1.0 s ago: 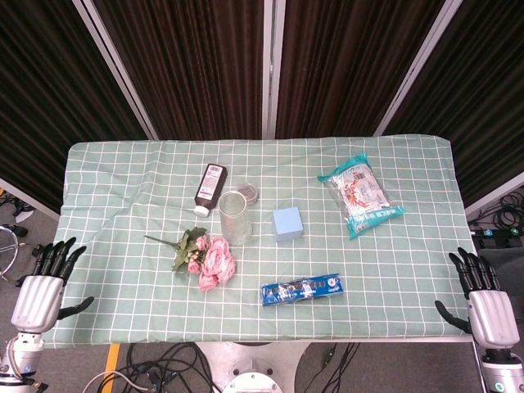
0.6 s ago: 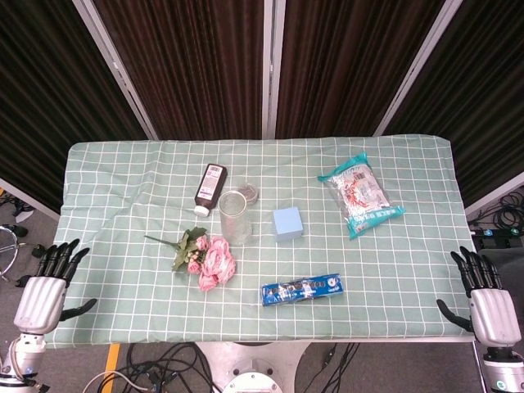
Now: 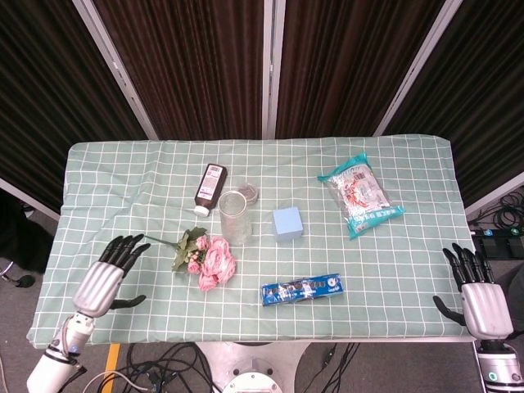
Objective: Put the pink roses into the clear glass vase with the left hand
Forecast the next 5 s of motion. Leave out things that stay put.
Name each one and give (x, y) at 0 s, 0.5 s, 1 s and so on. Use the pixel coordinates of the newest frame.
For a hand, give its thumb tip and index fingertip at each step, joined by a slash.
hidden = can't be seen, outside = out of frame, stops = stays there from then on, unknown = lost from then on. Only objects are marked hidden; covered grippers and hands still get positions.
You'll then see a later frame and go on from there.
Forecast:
pink rose bouquet: (204, 257) (204, 257) (204, 257) (204, 257) (199, 259) (189, 262) (166, 253) (108, 202) (99, 169) (126, 139) (167, 136)
left robot hand: (146, 296)/(150, 245) (178, 295)/(190, 245) (196, 290)/(214, 242) (203, 287)/(224, 241) (204, 286)/(223, 244) (200, 284)/(213, 253) (183, 273)/(192, 245) (131, 221)/(125, 189) (122, 178)/(96, 145) (142, 138)/(105, 111) (180, 130)/(146, 108)
right robot hand: (434, 296)/(444, 249) (436, 297)/(446, 249) (439, 298)/(450, 250) (439, 297)/(451, 250) (441, 296)/(452, 249) (443, 296)/(455, 248) (444, 295)/(457, 247) (446, 293)/(460, 247) stops

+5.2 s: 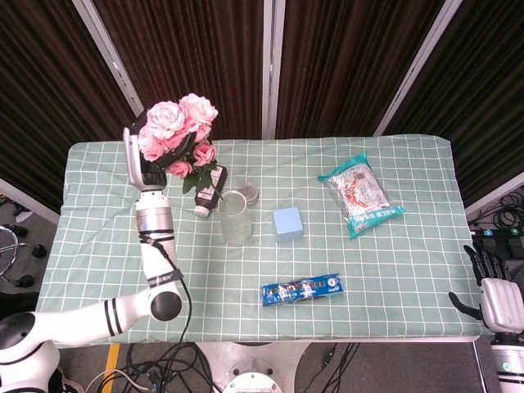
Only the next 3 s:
pink rose bouquet: (181, 140) (210, 170) (224, 184) (223, 192) (220, 196) stops
left robot hand: (194, 133)/(162, 111) (222, 166)/(195, 142) (222, 183)/(203, 152) (172, 190)/(152, 164) (135, 203)/(108, 176) (120, 241)/(101, 200) (102, 276)/(103, 225)

